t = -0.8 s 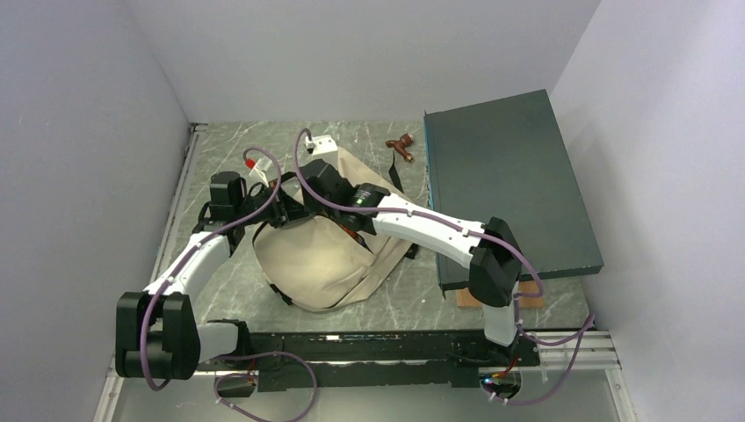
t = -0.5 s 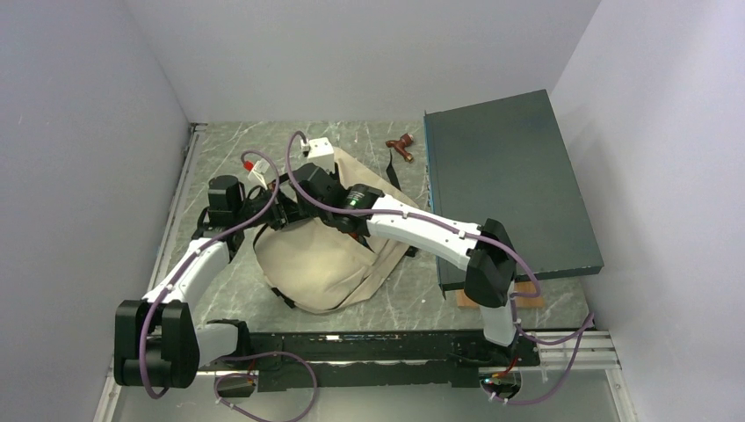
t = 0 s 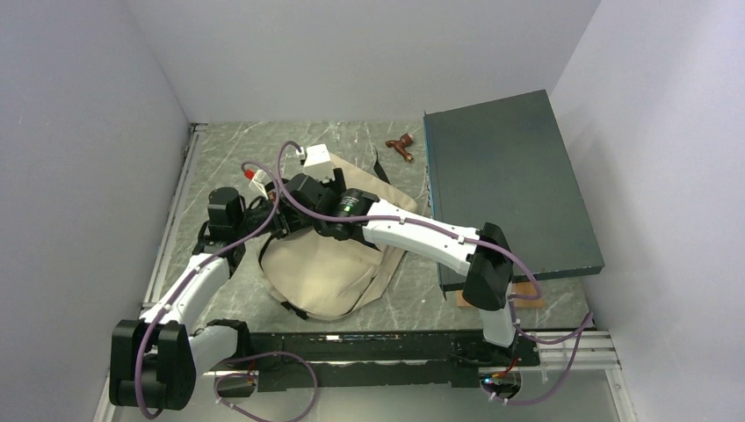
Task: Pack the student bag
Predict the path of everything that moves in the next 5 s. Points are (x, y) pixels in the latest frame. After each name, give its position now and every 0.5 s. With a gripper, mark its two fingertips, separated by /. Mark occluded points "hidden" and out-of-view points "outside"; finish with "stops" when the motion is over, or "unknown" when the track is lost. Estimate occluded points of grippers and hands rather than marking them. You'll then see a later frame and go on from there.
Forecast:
robot's left gripper: (318, 222)/(318, 222) (319, 225)/(319, 225) (319, 226)/(319, 226) (285, 217)/(304, 210) (295, 222)/(311, 215) (310, 220)/(310, 220) (286, 218)/(286, 218) stops
robot's right gripper: (310, 204)/(334, 197) (306, 203)/(320, 199) (317, 206)/(320, 205) (318, 206)/(318, 206) (315, 208)/(315, 208) (324, 214)/(325, 214) (373, 232)/(373, 232) (313, 210)/(335, 206) (307, 211)/(320, 214) (307, 207)/(319, 211) (313, 209)/(313, 209)

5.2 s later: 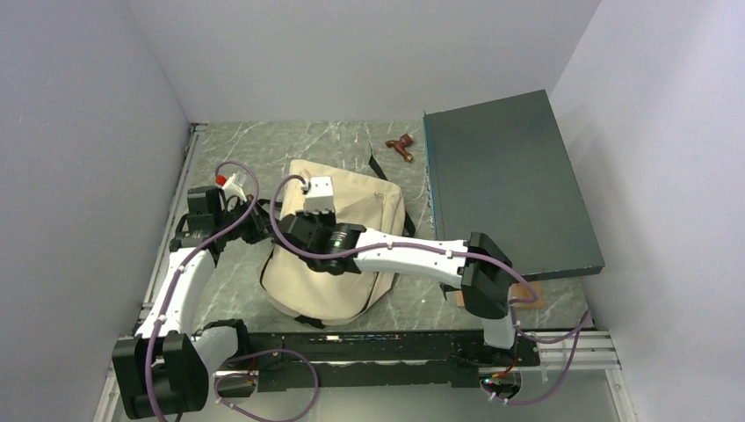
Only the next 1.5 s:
robot's left gripper: (285, 226)/(285, 226) (280, 227)/(280, 227) (264, 222)/(276, 216) (230, 141)/(264, 161)
robot's right gripper: (322, 220)/(322, 220) (370, 230)/(370, 230) (363, 232)/(388, 224) (376, 175)/(421, 158)

